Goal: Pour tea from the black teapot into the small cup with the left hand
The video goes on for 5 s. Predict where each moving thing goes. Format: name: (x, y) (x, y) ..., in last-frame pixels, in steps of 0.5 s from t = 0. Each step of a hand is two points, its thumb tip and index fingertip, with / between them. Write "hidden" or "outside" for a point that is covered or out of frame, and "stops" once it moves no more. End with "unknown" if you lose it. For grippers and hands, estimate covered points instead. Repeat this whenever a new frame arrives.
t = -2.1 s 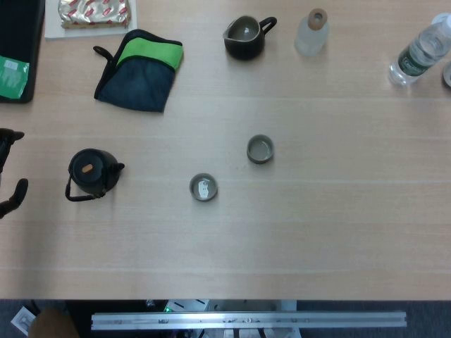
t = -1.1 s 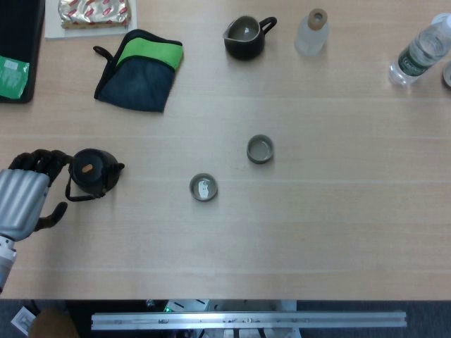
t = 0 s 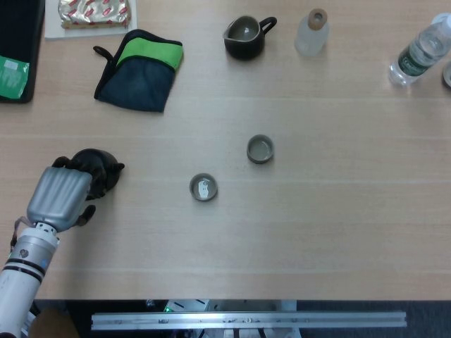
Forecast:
black teapot: (94, 173) (94, 173) (94, 173) (95, 174) (95, 177) (93, 180) (90, 184) (89, 186) (91, 186) (95, 185) (99, 177)
left robot hand: (92, 207)/(97, 173) (86, 210)/(84, 174) (85, 215)/(84, 179) (93, 217)/(90, 182) (96, 221)/(91, 186) (92, 221)/(88, 188) (85, 220)/(82, 189) (90, 220)/(85, 191) (99, 212)/(89, 189) (125, 197)/(96, 183) (127, 178)/(97, 169)

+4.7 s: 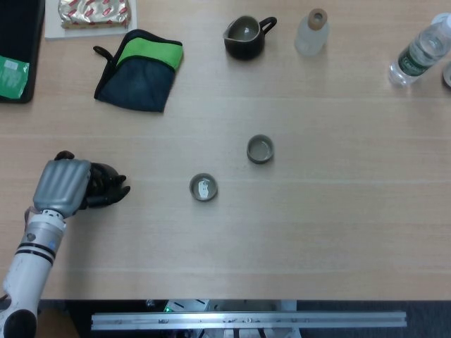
black teapot: (97, 184) (101, 172) (101, 167) (100, 164) (111, 169) (127, 175) (141, 176) (153, 173) (164, 170) (171, 169) (173, 168)
left robot hand: (128, 188)/(98, 178) (126, 169)/(97, 160) (124, 163)/(97, 155) (118, 161)/(98, 154) (119, 170)/(109, 159) (135, 183)/(129, 167) (152, 188)/(148, 172) (168, 187)/(164, 171) (183, 185)/(178, 172) (189, 190)/(186, 176) (191, 197)/(190, 181)

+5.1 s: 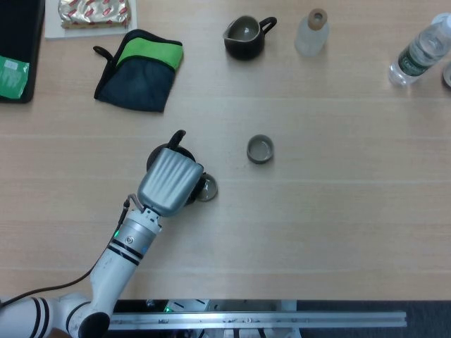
black teapot: (173, 168) (173, 165) (172, 163) (172, 164) (171, 165) (164, 162) (140, 154) (127, 154) (126, 156) (130, 155) (134, 155)
left robot hand: (191, 198)/(190, 182) (191, 196)/(191, 181) (192, 195)/(191, 180) (191, 194)/(191, 180) (189, 192)/(187, 176) (179, 180)/(175, 166) (149, 166)/(146, 149) (132, 163)/(129, 144) (130, 164)/(127, 146) (137, 161)/(133, 143) (144, 153)/(139, 129)

